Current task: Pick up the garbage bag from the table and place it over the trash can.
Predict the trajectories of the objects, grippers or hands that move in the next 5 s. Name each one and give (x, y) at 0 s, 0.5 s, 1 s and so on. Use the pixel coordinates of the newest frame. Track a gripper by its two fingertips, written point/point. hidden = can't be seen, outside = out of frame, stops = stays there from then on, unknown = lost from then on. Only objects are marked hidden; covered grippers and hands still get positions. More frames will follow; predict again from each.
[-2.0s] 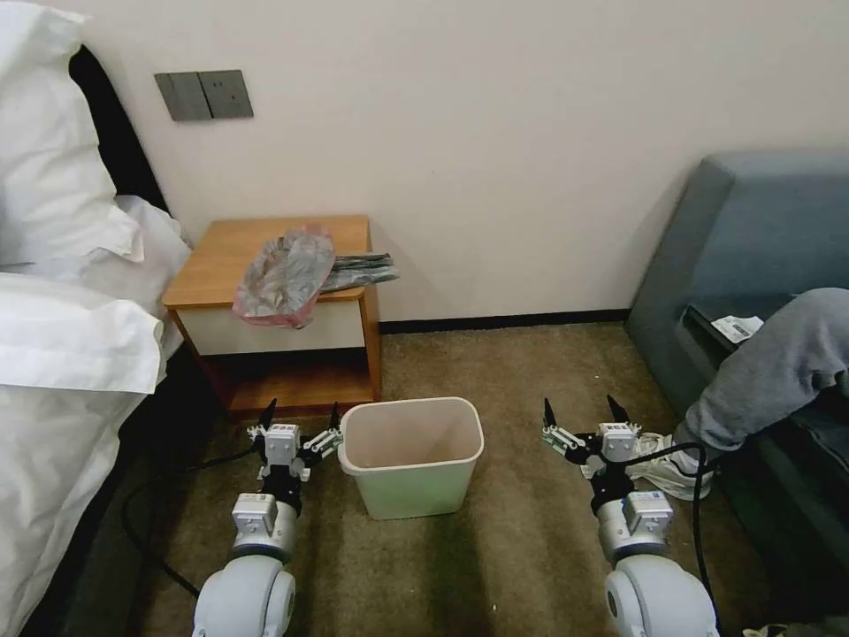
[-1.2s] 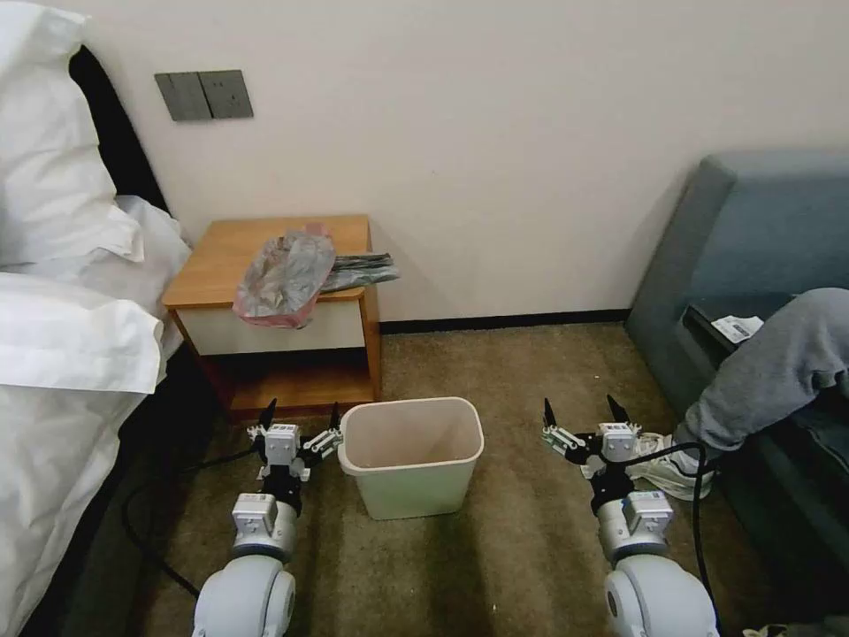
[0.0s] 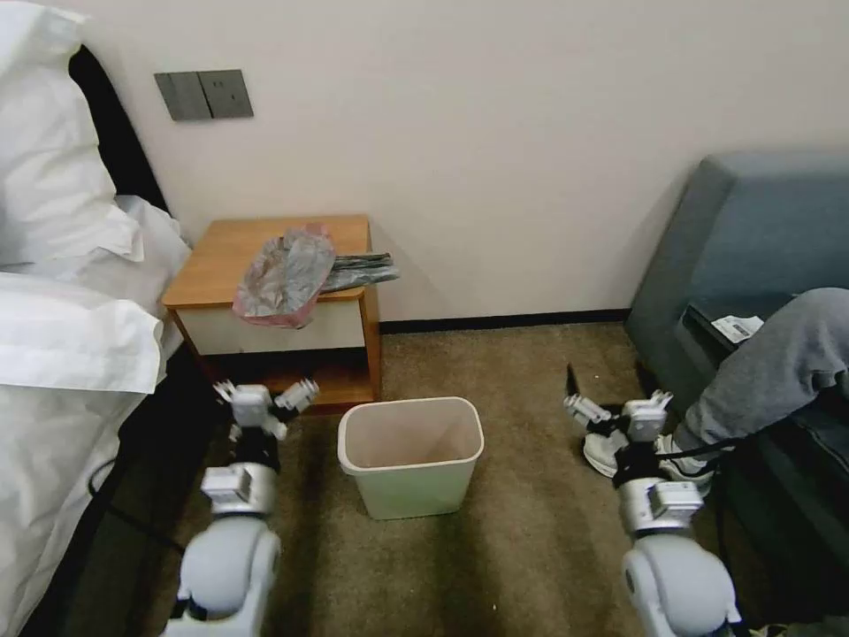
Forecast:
robot's left gripper: (245, 354)/(310, 354) (90, 238)/(181, 224) (133, 248)/(222, 244) (159, 282)/(244, 280) (154, 286)/(239, 283) (152, 287)/(235, 281) (157, 291)/(238, 286) (172, 293)/(250, 288) (176, 300)/(253, 296) (169, 303)/(246, 297) (168, 303)/(243, 297)
robot's right gripper: (637, 366)/(570, 369) (744, 281)/(649, 288) (736, 282)/(639, 293) (718, 288)/(630, 298) (645, 246)/(574, 267) (512, 220)/(475, 261) (454, 171)/(430, 207) (395, 224)/(382, 262) (365, 232)/(349, 271) (365, 239)/(350, 278) (367, 245)/(351, 283)

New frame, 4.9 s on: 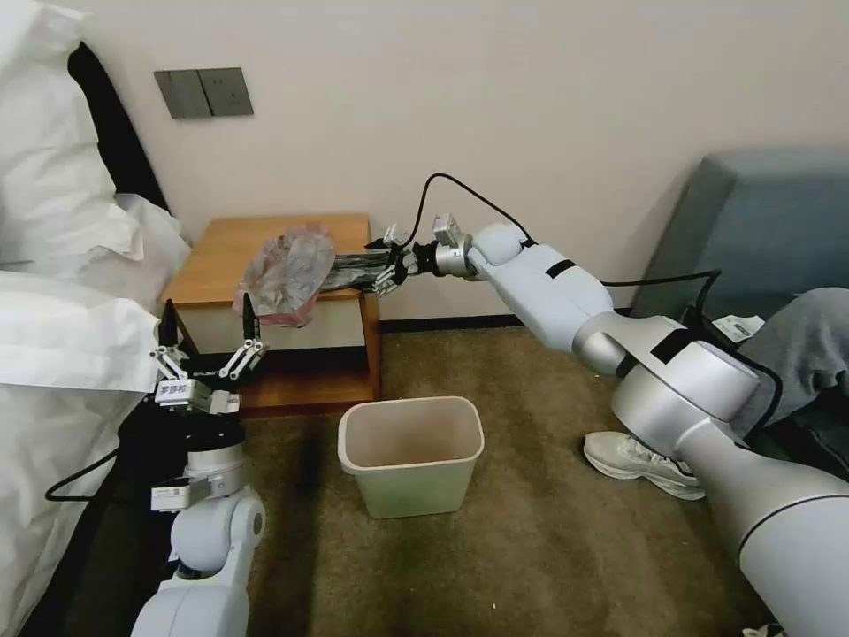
gray garbage bag with red rim: (302, 276) (302, 275) (300, 275) (313, 263) (325, 250) (338, 282) (348, 345) (357, 410) (357, 430) stops
robot's left gripper: (168, 302)/(243, 296) (167, 304)/(243, 298) (169, 306)/(243, 300) (173, 308)/(246, 302) (157, 305)/(231, 296) (121, 287)/(197, 273) (92, 280)/(171, 266) (111, 287)/(187, 274) stops
robot's right gripper: (367, 245)/(351, 284) (367, 250)/(354, 283) (361, 262)/(357, 274) (363, 270)/(363, 270) (383, 240)/(383, 241) (399, 282)/(399, 282) (425, 362)/(425, 362) (422, 407)/(422, 408) (420, 418)/(420, 418) stops

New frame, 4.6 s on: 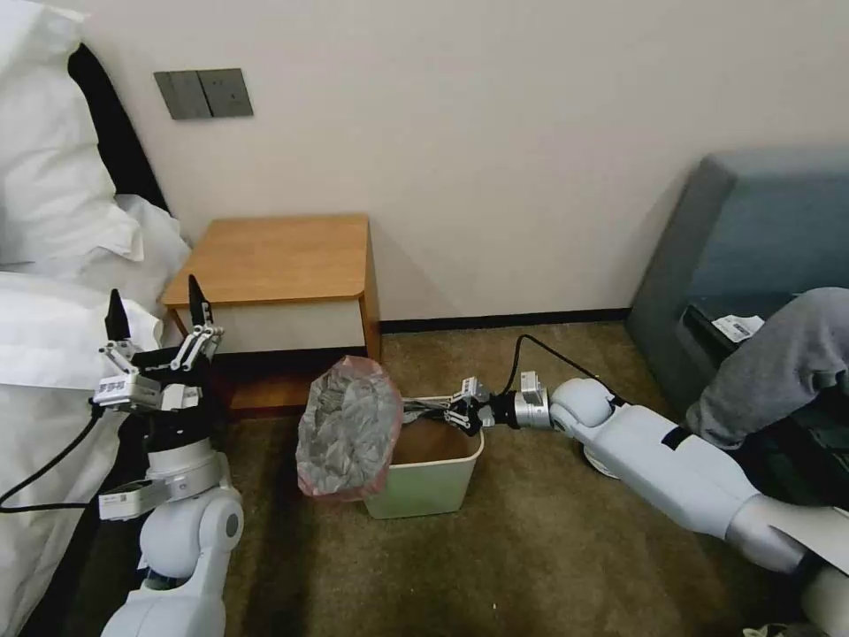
robot's left gripper: (112, 292)/(188, 278) (110, 293)/(185, 278) (111, 293)/(187, 278) (112, 290)/(188, 275) (115, 288)/(191, 274) (178, 272)/(260, 273) (264, 316)/(332, 319) (339, 377)/(398, 388) (328, 386)/(382, 380) (328, 402)/(379, 393) (319, 416)/(369, 405)
robot's right gripper: (420, 411)/(420, 412) (421, 415)/(421, 415) (422, 411)/(420, 427) (435, 397)/(431, 438) (459, 364)/(452, 411) (514, 279)/(485, 320) (595, 248)/(546, 278) (632, 259)/(574, 277) (630, 268)/(572, 284) (622, 279)/(565, 294) (617, 283)/(561, 298)

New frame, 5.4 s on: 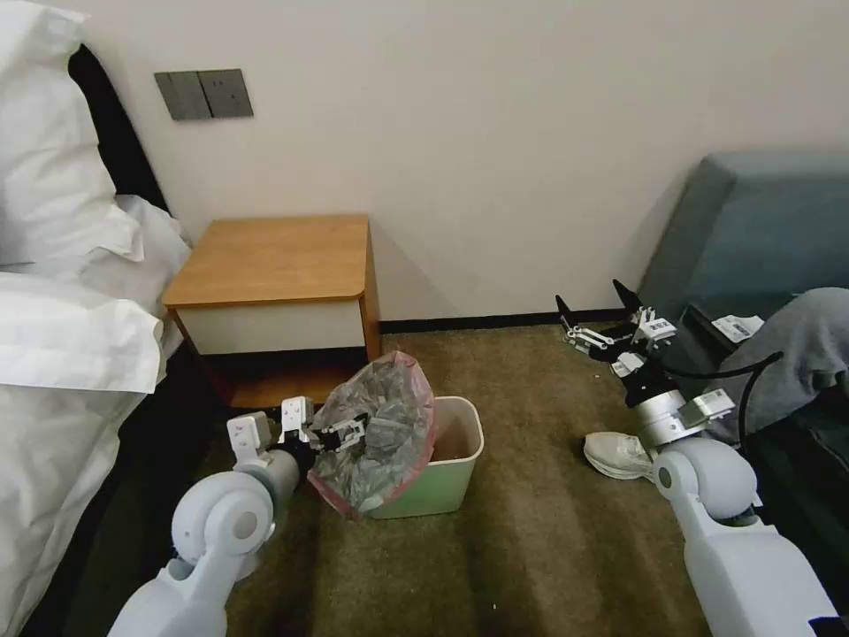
gray garbage bag with red rim: (374, 434) (375, 431) (379, 427) (380, 425) (379, 424) (374, 427) (372, 416) (372, 402) (371, 390) stops
pale green trash can: (411, 457) (411, 457) (411, 457) (411, 457) (409, 457) (403, 457) (405, 437) (409, 413) (412, 394) stops
robot's left gripper: (316, 424)/(366, 413) (313, 439)/(362, 427) (318, 442)/(366, 429) (318, 445)/(365, 433) (329, 444)/(360, 436) (340, 440)/(347, 438) (348, 429)/(352, 428) (339, 395)/(343, 394) (337, 378)/(340, 378) stops
robot's right gripper: (617, 283)/(561, 298) (616, 286)/(560, 300) (612, 289)/(557, 303) (610, 289)/(555, 303) (609, 291)/(554, 305) (609, 292)/(554, 305) (612, 292)/(556, 306) (552, 325)/(504, 341) (483, 358)/(443, 363) (457, 360)/(415, 369) (446, 347)/(402, 363)

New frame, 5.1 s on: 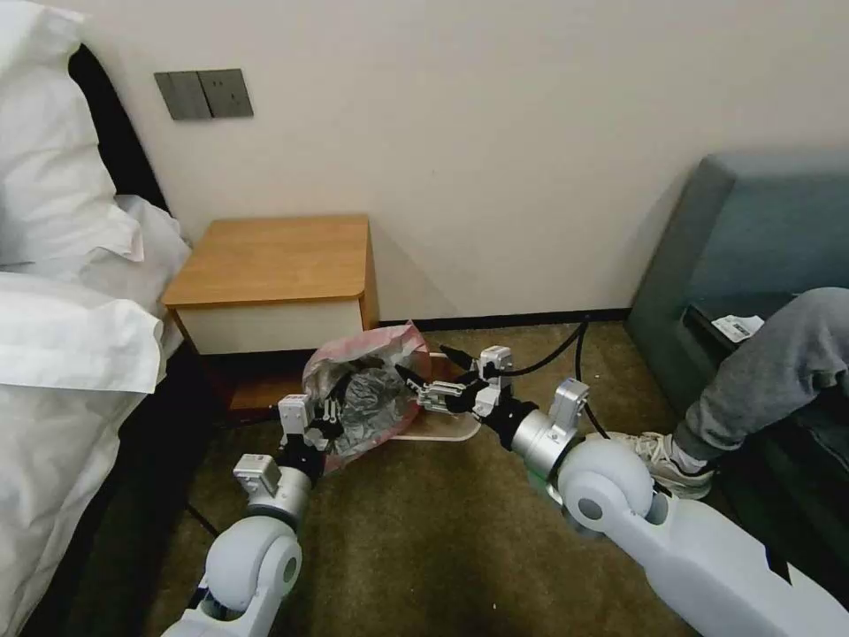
gray garbage bag with red rim: (369, 392) (370, 392) (371, 393) (374, 390) (378, 384) (379, 378) (379, 381) (387, 385) (393, 386) stops
robot's left gripper: (334, 374)/(338, 374) (334, 371)/(337, 371) (334, 372)/(338, 372) (333, 370)/(337, 370) (336, 366)/(340, 366) (340, 365)/(344, 366) (343, 361)/(347, 363) (348, 361)/(352, 363) (347, 358)/(351, 360) (361, 366)/(365, 369) (343, 354)/(348, 355)
robot's right gripper: (444, 349)/(400, 366) (425, 350)/(399, 362) (412, 355)/(410, 356) (416, 348)/(416, 348) (424, 316)/(424, 316) (419, 305)/(419, 305) (424, 320)/(424, 320) (436, 329)/(436, 329) (445, 332)/(445, 332) (444, 329)/(444, 329) (461, 339)/(461, 339)

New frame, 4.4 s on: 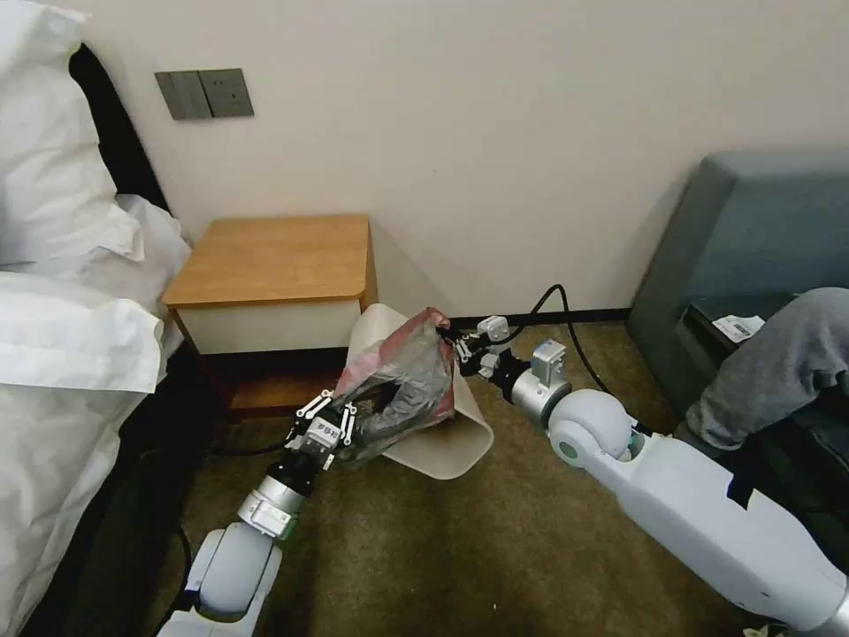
gray garbage bag with red rim: (397, 386) (396, 389) (396, 392) (395, 395) (402, 398) (409, 400) (417, 402) (399, 389) (378, 367) stops
pale green trash can: (414, 394) (412, 393) (409, 392) (407, 390) (412, 398) (417, 406) (422, 414) (406, 390) (396, 375) stops
robot's left gripper: (360, 364)/(364, 366) (352, 358)/(356, 360) (336, 358)/(340, 359) (334, 363)/(338, 365) (332, 368)/(337, 369) (357, 380)/(361, 382) (361, 385)/(365, 387) (329, 356)/(334, 358) (310, 350)/(315, 351) (312, 356)/(316, 356) (319, 360)/(323, 361)
robot's right gripper: (440, 327)/(440, 327) (456, 334)/(456, 334) (465, 343)/(464, 343) (472, 337)/(472, 337) (495, 346)/(495, 347) (478, 327)/(478, 328) (494, 333)/(494, 333) (499, 348)/(499, 348) (493, 338)/(491, 339) (433, 384)/(404, 405) (438, 399)/(385, 408)

